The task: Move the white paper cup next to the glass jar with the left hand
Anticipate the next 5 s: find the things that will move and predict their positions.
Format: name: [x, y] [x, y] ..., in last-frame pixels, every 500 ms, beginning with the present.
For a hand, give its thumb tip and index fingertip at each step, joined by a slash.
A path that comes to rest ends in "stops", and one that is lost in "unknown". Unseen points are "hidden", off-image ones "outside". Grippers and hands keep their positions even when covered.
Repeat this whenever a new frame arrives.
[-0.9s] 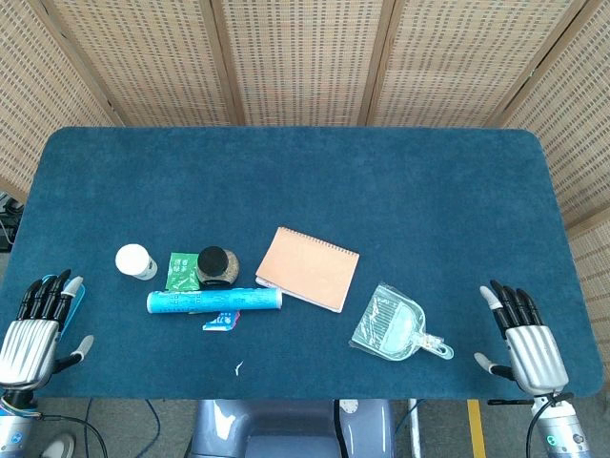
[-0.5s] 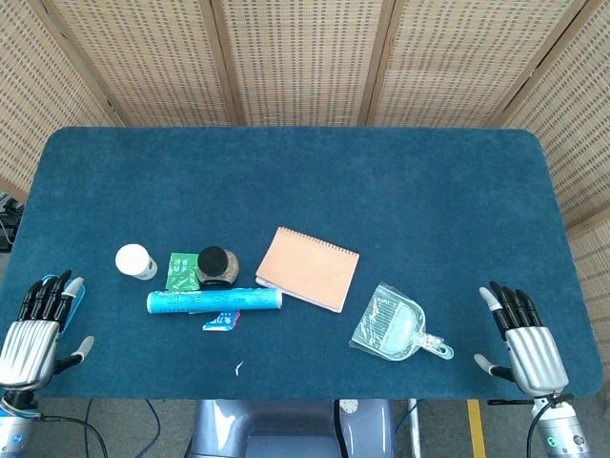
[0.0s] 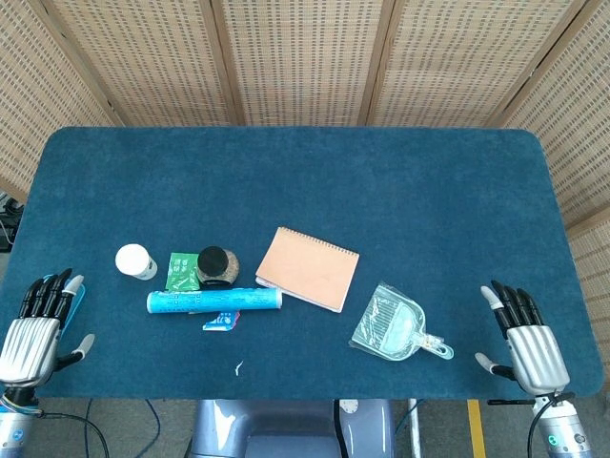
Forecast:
white paper cup: [136, 261] [136, 261] [136, 261] [136, 261] [137, 262] [136, 264] [140, 257] [160, 235] [202, 223] [223, 226] [217, 227]
left robot hand: [92, 336]/[81, 277] [93, 307]/[84, 247] [99, 283]/[98, 225] [113, 273]/[118, 220] [127, 277]/[135, 231] [133, 280]/[141, 242] [138, 271]/[143, 237] [158, 250]/[164, 215] [199, 237]/[207, 202] [217, 240]/[227, 205] [211, 241]/[221, 204]
right robot hand: [478, 355]/[483, 288] [478, 354]/[483, 287] [478, 354]/[483, 287] [478, 353]/[483, 286] [478, 352]/[484, 285] [479, 352]/[486, 285] [481, 351]/[489, 284] [483, 349]/[492, 281] [490, 343]/[501, 277] stops

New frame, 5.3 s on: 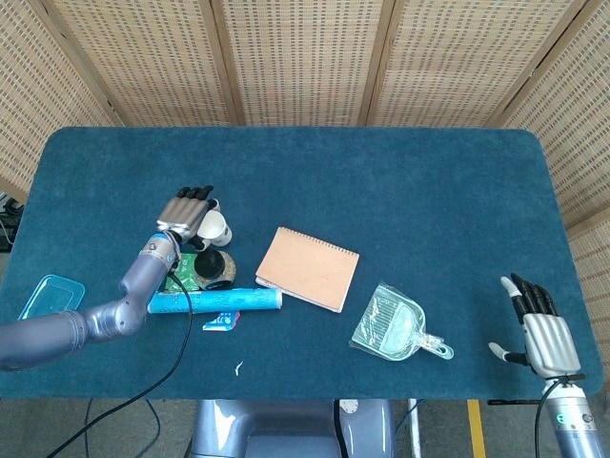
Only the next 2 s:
left robot hand: [208, 241]/[217, 203] [206, 240]/[216, 202] [202, 242]/[214, 197] [196, 245]/[204, 193] [162, 267]/[165, 207]

